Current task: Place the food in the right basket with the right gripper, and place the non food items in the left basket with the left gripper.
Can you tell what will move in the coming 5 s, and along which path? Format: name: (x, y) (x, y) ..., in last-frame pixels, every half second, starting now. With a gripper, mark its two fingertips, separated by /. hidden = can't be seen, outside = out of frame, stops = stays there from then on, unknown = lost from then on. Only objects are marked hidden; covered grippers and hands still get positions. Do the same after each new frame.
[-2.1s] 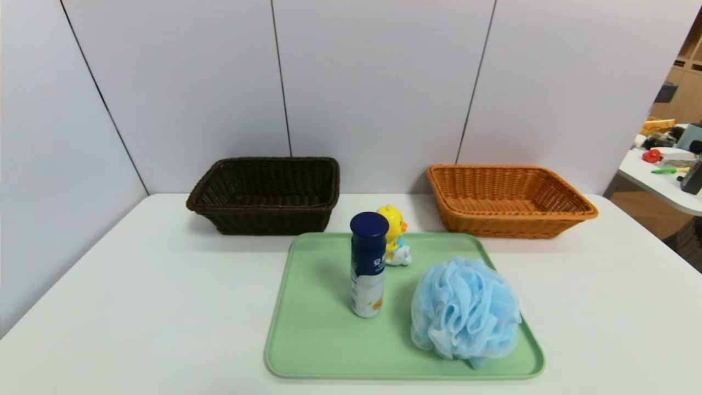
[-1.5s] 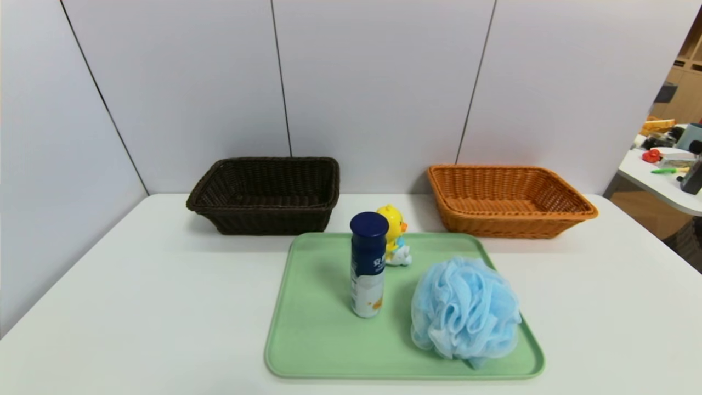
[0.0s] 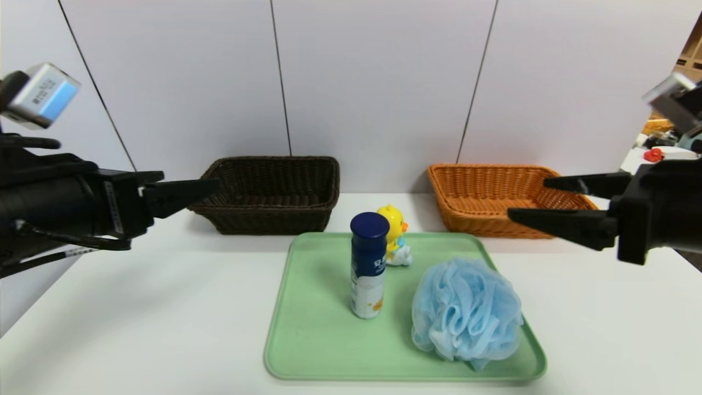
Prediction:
blue and white drink bottle: (367, 267) (367, 267) (367, 267) (367, 267) (367, 267) (367, 267) (367, 267) (367, 267) (369, 263) (366, 260) (379, 213)
robot's left gripper: (166, 185)/(220, 190) (218, 220)/(269, 230) (201, 222)/(257, 230) (195, 220)/(253, 228) (194, 220)/(252, 227) (194, 221)/(252, 228) (194, 222)/(252, 229) (194, 224)/(252, 231) (194, 224)/(252, 231) stops
robot's right gripper: (509, 217)/(542, 188) (439, 301)/(460, 252) (388, 301)/(409, 246) (349, 295)/(376, 247) (345, 285)/(373, 243) (340, 281)/(368, 241) (340, 284)/(369, 245) (339, 278)/(369, 241) (347, 266)/(361, 248) (343, 268)/(357, 250) (331, 247)/(349, 226)

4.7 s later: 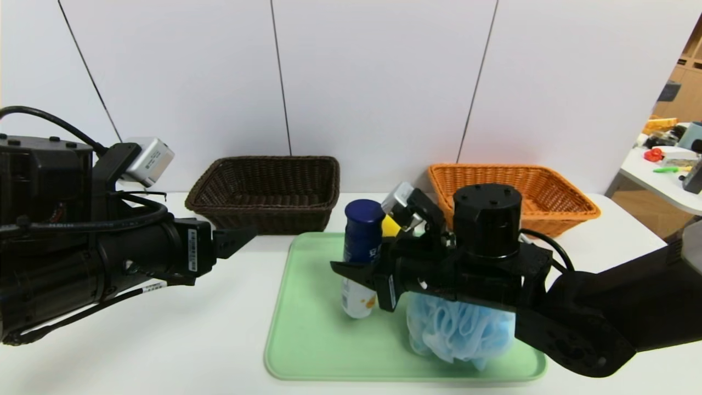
blue and white drink bottle: (361, 260) (395, 172) (500, 80) (514, 112) (525, 142) (514, 156) (503, 170) (500, 185) (506, 200) stops
robot's left gripper: (194, 228)/(252, 235) (193, 230)/(251, 237) (193, 232)/(251, 239) (193, 232)/(250, 240) (190, 236)/(248, 243) (189, 237)/(247, 243) (189, 237)/(247, 244) (189, 239)/(247, 245) (189, 241)/(247, 247) (199, 240)/(256, 248) (275, 220)/(327, 231)
robot's right gripper: (334, 265)/(349, 246) (357, 180)/(379, 164) (497, 63)/(522, 61) (514, 109)/(532, 116) (509, 135)/(523, 146) (500, 151)/(513, 163) (494, 164)/(506, 177) (488, 158)/(508, 180) (472, 127)/(502, 150) (467, 87)/(520, 88) outside

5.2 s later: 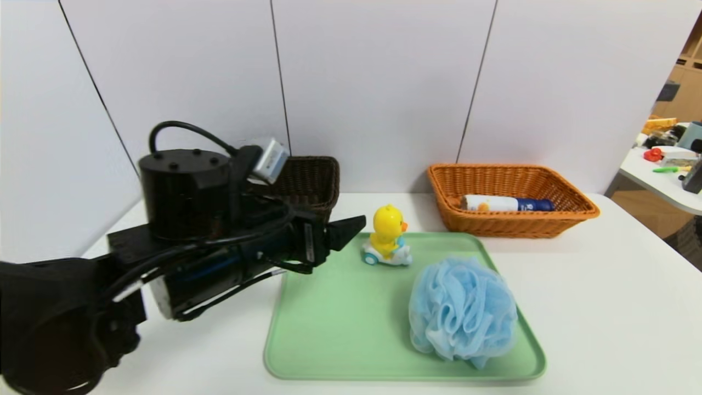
robot's left gripper: (310, 213)/(362, 224) (350, 243)/(399, 257) (349, 237)/(398, 251) (356, 232)/(405, 246) (366, 230)/(414, 244) (368, 232)/(415, 246) (370, 229)/(417, 242) (370, 230)/(417, 242) (367, 233)/(413, 245) (363, 226)/(409, 237) (372, 228)/(400, 234)
robot's right gripper: outside outside outside outside (691, 248)/outside (664, 275)/outside (665, 276)/outside (672, 277)/outside (673, 283)/outside stops

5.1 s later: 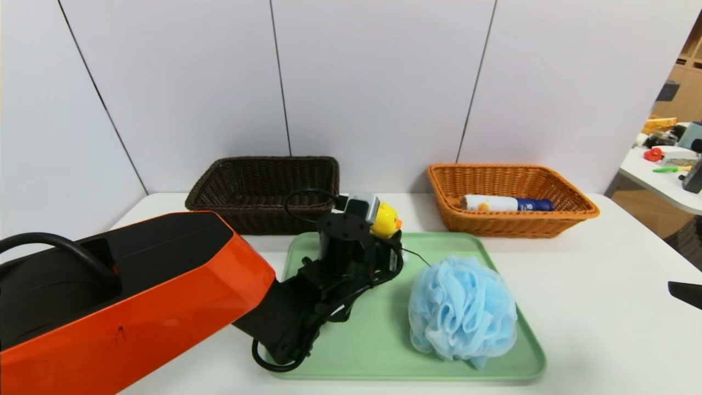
yellow duck toy on scooter: (384, 236) (384, 233) (388, 224) (385, 193) (360, 143) (254, 127) (238, 132) (242, 158) (252, 167) (262, 177) (265, 181)
robot's left gripper: (373, 228)/(398, 234) (381, 230)/(390, 232) (381, 223)/(390, 225) (391, 193)/(401, 194) (357, 145)/(368, 145) (249, 129)/(258, 129) (231, 134)/(240, 135) (238, 158)/(246, 159) (240, 159)/(248, 159) (235, 158)/(252, 159) (222, 154)/(257, 155)
robot's right gripper: (671, 288)/outside (669, 291)/outside (668, 299)/outside (663, 312)/outside (663, 311)/outside (657, 303)/outside (654, 307)/outside (651, 309)/outside (649, 313)/outside stops

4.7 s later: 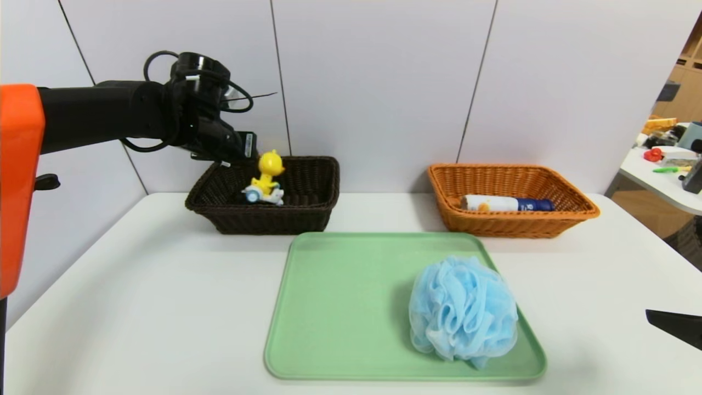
light blue bath pouf: (463, 311) (463, 311) (463, 311) (463, 311) (463, 311) (463, 311) (467, 312) (474, 315) (478, 316) stops
robot's left gripper: (230, 158)/(255, 158) (226, 148)/(264, 149) (315, 167)/(369, 178) (376, 208)/(443, 233) (417, 252)/(493, 290) (430, 259)/(496, 295) (431, 284)/(493, 324) (437, 302)/(495, 345) (436, 302)/(491, 342) (435, 302)/(491, 343) (441, 307)/(480, 335)
robot's right gripper: (648, 315)/outside (648, 318)/outside (648, 323)/outside (667, 316)/outside (670, 316)/outside (669, 317)/outside (671, 320)/outside (672, 325)/outside (670, 329)/outside stops

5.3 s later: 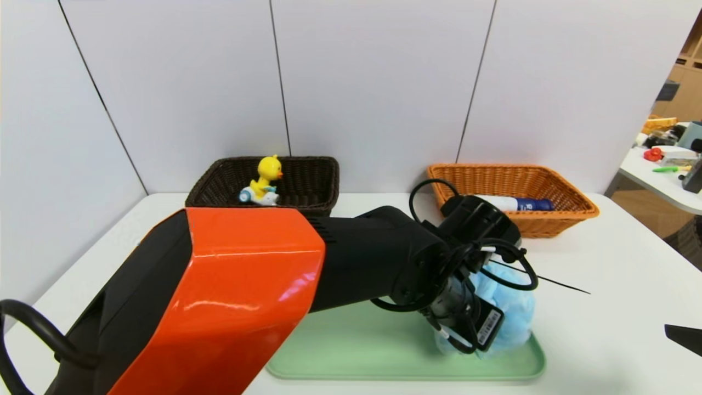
light blue bath pouf: (483, 308) (486, 241) (423, 131) (282, 120) (286, 157) (298, 189) stops
robot's left gripper: (451, 311)/(471, 324) (465, 276)/(480, 283) (400, 140)/(414, 141) (265, 139)/(276, 139) (259, 160)/(277, 160) (252, 158)/(288, 159) (207, 139)/(259, 137) (45, 151)/(131, 144) outside outside outside
robot's right gripper: (668, 330)/outside (667, 338)/outside (666, 340)/outside (663, 341)/outside (664, 344)/outside (665, 343)/outside (684, 318)/outside (690, 334)/outside outside outside outside

